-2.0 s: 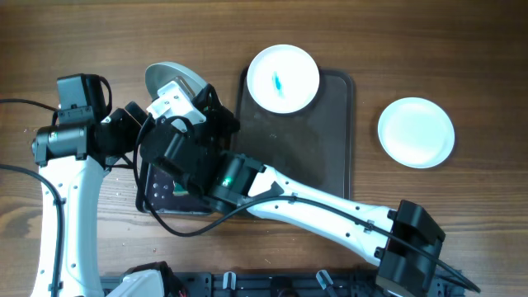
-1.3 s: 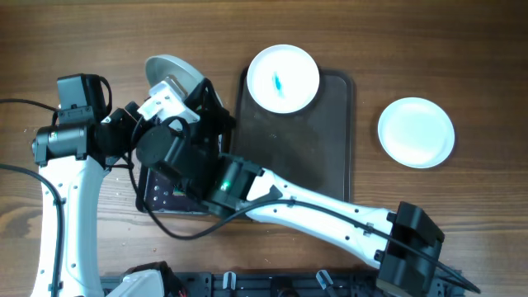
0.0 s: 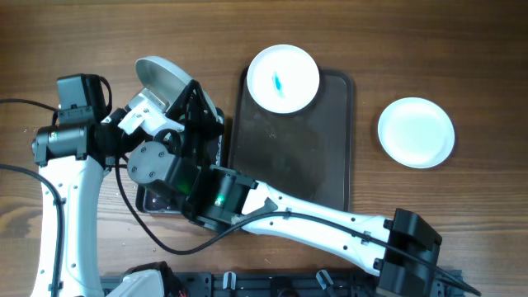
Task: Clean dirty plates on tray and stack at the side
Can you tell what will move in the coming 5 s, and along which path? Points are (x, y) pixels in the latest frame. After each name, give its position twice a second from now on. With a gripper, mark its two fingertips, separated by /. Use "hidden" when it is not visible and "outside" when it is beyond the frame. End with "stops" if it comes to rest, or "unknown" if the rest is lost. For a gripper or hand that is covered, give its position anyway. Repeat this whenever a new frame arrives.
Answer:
pale greenish-white plate: (177, 95) (214, 83) (275, 76) (361, 113) (415, 133) stops
white plate: (283, 78) (283, 78) hidden hidden (283, 78) (283, 78) (285, 78) (289, 101) (291, 155) stops
robot's left gripper: (113, 154)/(147, 124) (113, 154)/(147, 124) (113, 154)/(147, 124) (113, 154)/(147, 124) (113, 154)/(147, 124) (113, 154)/(147, 124) (113, 154)/(147, 124) (113, 154)/(147, 124) (98, 157)/(133, 127) (147, 153)/(180, 128) (183, 183)/(197, 176)
robot's right gripper: (194, 83)/(194, 83) (231, 75)/(231, 75) (325, 69)/(325, 69) (461, 133)/(461, 134) (419, 128)/(434, 140) (301, 90)/(323, 85) (311, 84)/(323, 83) (327, 98)/(327, 98) (327, 166)/(327, 166) (327, 142)/(338, 142) (326, 138)/(337, 137)

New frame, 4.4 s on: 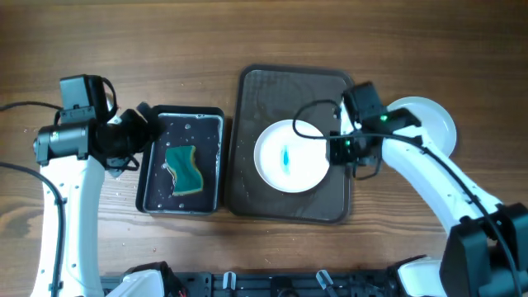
green and yellow sponge: (184, 171) (185, 172) (186, 173) (186, 174) (186, 174) (186, 175) (186, 167) (213, 139) (267, 144) (278, 154) (288, 153)
robot's left gripper: (131, 153)/(163, 124) (183, 180)/(199, 173) (184, 177)/(190, 174) (172, 157)/(195, 149) (168, 154)/(197, 146) (180, 168)/(192, 165) (183, 156)/(183, 156) (196, 120)/(197, 120) (291, 134)/(291, 134) (263, 138)/(263, 139) (290, 130)/(290, 130)
robot's right gripper: (328, 156)/(339, 157) (326, 138)/(337, 137) (326, 138)/(337, 137) (326, 139)/(337, 138) (326, 139)/(337, 138) (326, 139)/(337, 138) (337, 126)/(351, 129) (322, 149)/(333, 150) (325, 151)/(325, 151) stops

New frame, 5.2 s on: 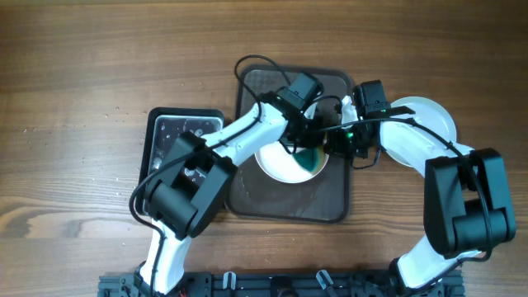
white plate: (291, 148) (289, 149) (286, 149) (287, 149) (287, 149) (291, 144) (200, 171) (197, 144) (195, 118) (193, 103) (192, 104)
green and yellow sponge: (308, 155) (290, 156) (258, 151) (213, 146) (188, 168) (183, 160) hidden hidden hidden (183, 160) hidden
robot's left gripper: (319, 142)/(319, 142) (286, 143)/(286, 143) (256, 139)/(257, 139) (220, 119)/(220, 119) (176, 159)/(186, 154) (134, 139)/(169, 111) (111, 143)/(146, 111) stops
robot's right gripper: (325, 151)/(326, 151) (323, 151)/(323, 151) (320, 152)/(321, 152) (322, 152)/(322, 152) (322, 152)/(322, 152) (329, 140)/(329, 140) (235, 150)/(235, 150) (237, 107)/(237, 106) (230, 86)/(231, 86) (218, 97)/(218, 97) (218, 97)/(219, 97)

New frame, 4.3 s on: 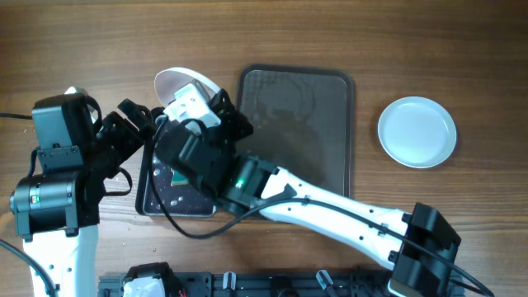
white plate: (194, 102) (193, 103) (192, 105) (192, 105) (198, 105) (201, 101) (225, 89) (328, 71) (411, 64) (414, 101) (417, 131)
robot's right gripper: (223, 92)/(223, 91) (219, 97)/(219, 97) (218, 96)/(218, 96) (219, 96)/(220, 96) (223, 97)/(224, 97) (224, 88)/(224, 88) (226, 81)/(226, 81) (269, 82)/(269, 82) (466, 99)/(466, 99) (449, 142)/(459, 155) (375, 142)/(394, 144)

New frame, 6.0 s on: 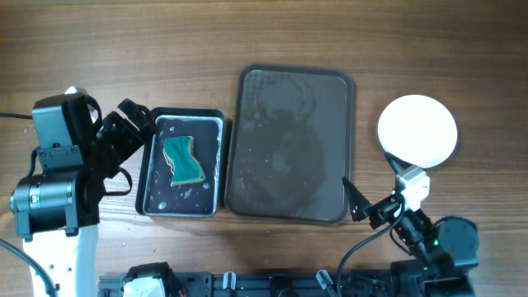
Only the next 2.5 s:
robot's left gripper: (111, 143)/(146, 112) (111, 143)/(146, 112) (111, 143)/(146, 112) (109, 146)/(145, 129) (138, 157)/(171, 150) (150, 160)/(182, 154)

